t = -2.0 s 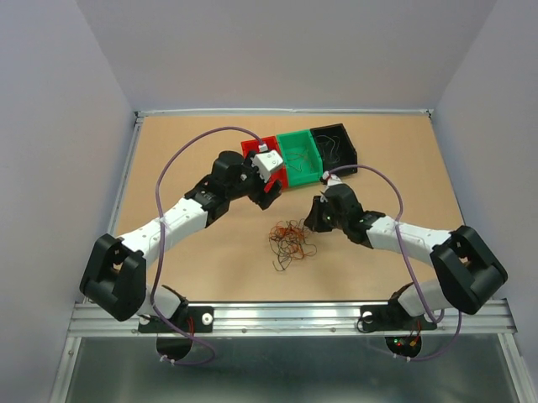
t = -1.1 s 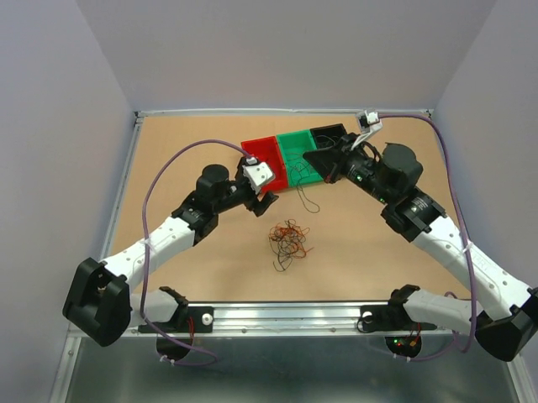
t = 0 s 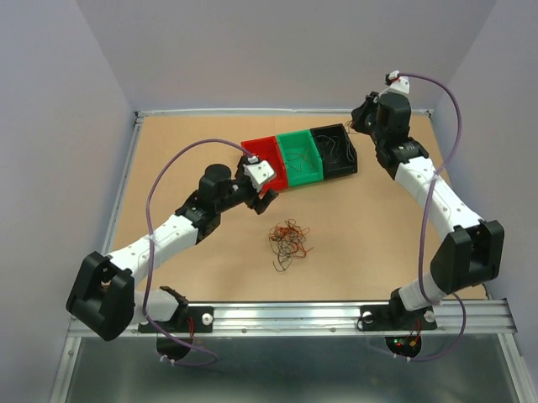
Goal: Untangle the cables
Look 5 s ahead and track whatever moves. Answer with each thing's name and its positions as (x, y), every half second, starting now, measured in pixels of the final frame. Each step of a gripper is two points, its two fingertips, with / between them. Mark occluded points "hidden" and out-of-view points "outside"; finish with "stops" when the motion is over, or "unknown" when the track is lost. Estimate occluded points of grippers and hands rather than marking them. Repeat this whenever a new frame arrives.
tangled orange cable bundle: (289, 243) (289, 243) (289, 243) (289, 243) (289, 243) (289, 243) (289, 243) (289, 243) (291, 239) (287, 226) (292, 211)
thin grey cable: (348, 140) (333, 143) (331, 151) stops
thin black cable: (288, 241) (288, 241) (288, 241) (288, 241) (288, 241) (288, 241) (288, 241) (288, 241) (290, 236) (291, 214) (280, 169)
thin looped black cable: (286, 246) (286, 246) (286, 246) (286, 246) (286, 246) (286, 246) (286, 246) (286, 246) (286, 243) (280, 234) (289, 219)
robot's left gripper: (264, 173)/(278, 194) (264, 174)/(278, 195) (264, 176)/(278, 197) (266, 177)/(280, 200) (277, 194)/(286, 218) (284, 206)/(289, 230) (291, 216)/(293, 241) (293, 229)/(293, 232) (295, 219)/(295, 219) (302, 185)/(302, 185) (275, 99)/(275, 99)
robot's right gripper: (352, 111)/(352, 111) (335, 124)/(335, 124) (334, 152)/(334, 152) (335, 139)/(350, 143) (331, 166)/(354, 170) (338, 193)/(360, 197) (338, 191)/(359, 195) (338, 191)/(359, 195) (317, 207)/(332, 205) (288, 232)/(295, 228) (299, 228)/(299, 228)

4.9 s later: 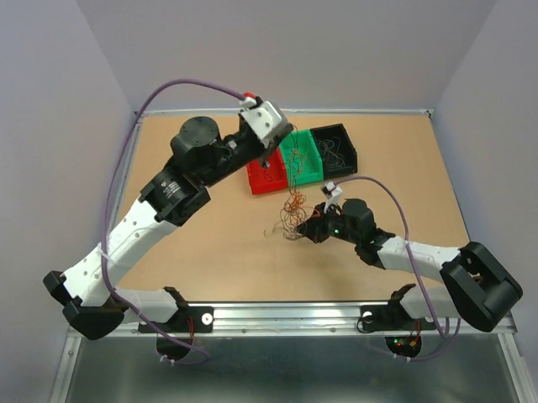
tangled orange cable bundle: (293, 212) (290, 209) (291, 224) (282, 231) (274, 233) (253, 229) (212, 217) (206, 211) (251, 222) (287, 240) (293, 246)
thin black cable: (293, 178) (226, 134) (228, 148) (255, 162) (272, 150) (252, 133) (216, 124) (223, 119) (211, 95) (184, 77) (211, 122)
thin looped black cable: (290, 222) (285, 207) (285, 226) (280, 236) (274, 238) (252, 233) (212, 220) (202, 215) (245, 219) (281, 231) (288, 236)
robot's left gripper: (292, 126)/(292, 126) (169, 61)/(169, 61) (133, 84)/(133, 84) (258, 109)/(258, 109) (261, 96)/(261, 96) (237, 35)/(237, 35) (140, 21)/(140, 21) (219, 46)/(219, 46) (214, 25)/(214, 25) outside (205, 46)/(205, 46)
robot's right gripper: (294, 229)/(294, 229) (332, 218)/(332, 218) (353, 219)/(357, 221) (321, 221)/(341, 215) (288, 206)/(303, 187) (252, 213)/(257, 205) (277, 237)/(289, 224) (251, 206)/(262, 179) (231, 186)/(241, 173) (281, 243)/(282, 242) (290, 232)/(303, 222)

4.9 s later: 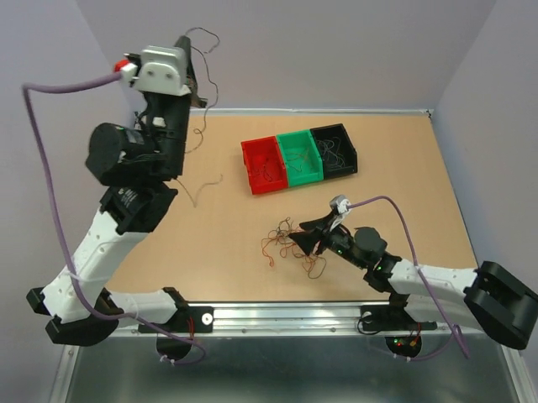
thin black cable: (200, 122) (279, 120) (272, 128) (265, 123) (274, 134) (270, 154) (266, 166) (266, 167) (266, 166) (266, 163) (266, 161)
robot's left gripper: (189, 37)/(189, 37) (265, 66)/(265, 66) (264, 65)/(264, 65) (260, 78)/(260, 78) (268, 92)/(268, 92) (261, 136)/(261, 136) (248, 148)/(248, 148) (250, 143)/(250, 143) (250, 149)/(250, 149) (256, 151)/(256, 151) (259, 158)/(259, 158)
robot's right gripper: (289, 233)/(299, 224) (309, 221)/(331, 216) (318, 207)/(342, 206) (318, 209)/(342, 208) (313, 207)/(335, 205) (307, 208)/(327, 205) (294, 198)/(309, 194) (279, 180)/(290, 178) (270, 169)/(275, 168) (265, 162)/(265, 162) (264, 164)/(266, 164)

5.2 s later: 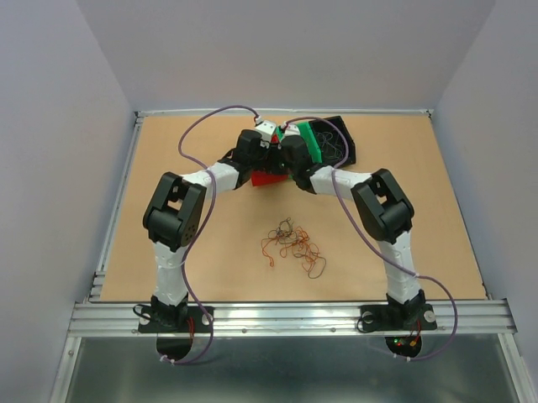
thin grey cable: (330, 144) (329, 145) (328, 147) (328, 146) (329, 149) (327, 162) stops
thin black cable: (266, 161) (265, 162) (264, 163) (263, 164) (262, 168) (258, 181) stops
red bin: (265, 157) (264, 157) (262, 157) (263, 157) (263, 161) (259, 174) stops
green bin: (299, 149) (298, 151) (297, 151) (297, 151) (298, 154) (296, 166) stops
black bin: (333, 143) (333, 144) (332, 145) (332, 144) (333, 148) (331, 160) stops
robot's left gripper: (259, 158)/(259, 158) (258, 157)/(259, 158) (250, 151)/(264, 157) (244, 148)/(259, 154) (230, 139)/(246, 145) (230, 141)/(245, 146) (228, 145)/(243, 150) stops
robot's right gripper: (265, 163)/(272, 163) (271, 161)/(283, 160) (272, 158)/(289, 155) (274, 159)/(288, 157) (280, 162)/(287, 161) (273, 179)/(283, 178) (268, 178)/(286, 175) (268, 180)/(278, 178) (269, 188)/(274, 187) (263, 177)/(263, 177) (257, 178)/(257, 178)

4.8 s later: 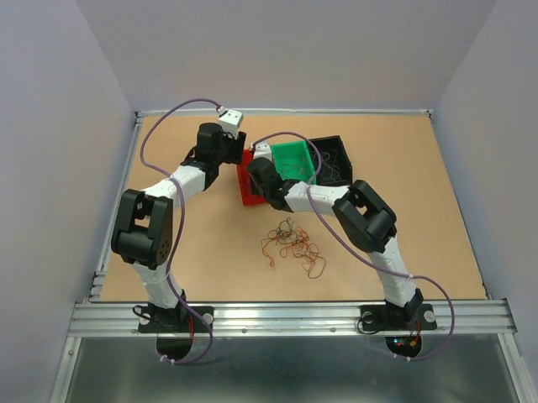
tangled orange cable bundle: (293, 246) (293, 246) (293, 246) (293, 246) (293, 246) (293, 246) (293, 246) (293, 246) (293, 246) (295, 226) (298, 177)
thin looped black cable: (288, 236) (288, 236) (288, 236) (288, 236) (288, 236) (288, 236) (288, 236) (288, 236) (288, 235) (291, 210) (299, 157)
robot's left gripper: (227, 145)/(242, 150) (222, 145)/(237, 148) (216, 139)/(238, 146) (275, 173)/(286, 196) (286, 199)/(289, 219) (287, 207)/(288, 222) (287, 208)/(288, 225) (288, 206)/(289, 224) (289, 226)/(289, 226) (293, 199)/(293, 199) (301, 133)/(301, 133)
robot's right gripper: (257, 180)/(257, 180) (254, 178)/(256, 177) (250, 159)/(267, 155) (308, 207)/(328, 204) (321, 213)/(339, 213) (323, 215)/(341, 215) (323, 215)/(341, 215) (323, 215)/(341, 215) (323, 215)/(341, 216) (305, 227)/(321, 222) (297, 232)/(303, 230)

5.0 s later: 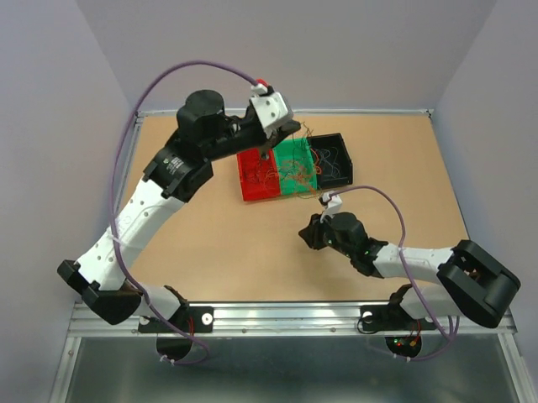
tangled orange cable bundle: (298, 172) (292, 206) (300, 225) (302, 242) (312, 219) (323, 215) (331, 214) (324, 224) (314, 251) (297, 245) (283, 239)
thin looped black cable: (300, 153) (299, 158) (303, 178) (297, 156) (267, 116) (242, 107) (225, 112) (227, 123) (252, 141) (252, 144) (248, 121)
robot's left gripper: (301, 128)/(301, 128) (297, 121)/(297, 121) (304, 154)/(304, 154) (295, 118)/(295, 118) (230, 49)/(230, 49) (172, 31)/(172, 31) (126, 41)/(126, 41) (164, 55)/(164, 55) (224, 82)/(224, 82) (224, 82)/(224, 82) (216, 48)/(216, 48)
robot's right gripper: (298, 231)/(301, 230) (308, 218)/(323, 208) (294, 216)/(312, 201) (288, 227)/(294, 221) (314, 233)/(318, 232) (332, 227)/(332, 227) (339, 218)/(339, 218) (332, 225)/(348, 231) (309, 228)/(331, 220) (285, 215)/(304, 196) (255, 211)/(267, 193)

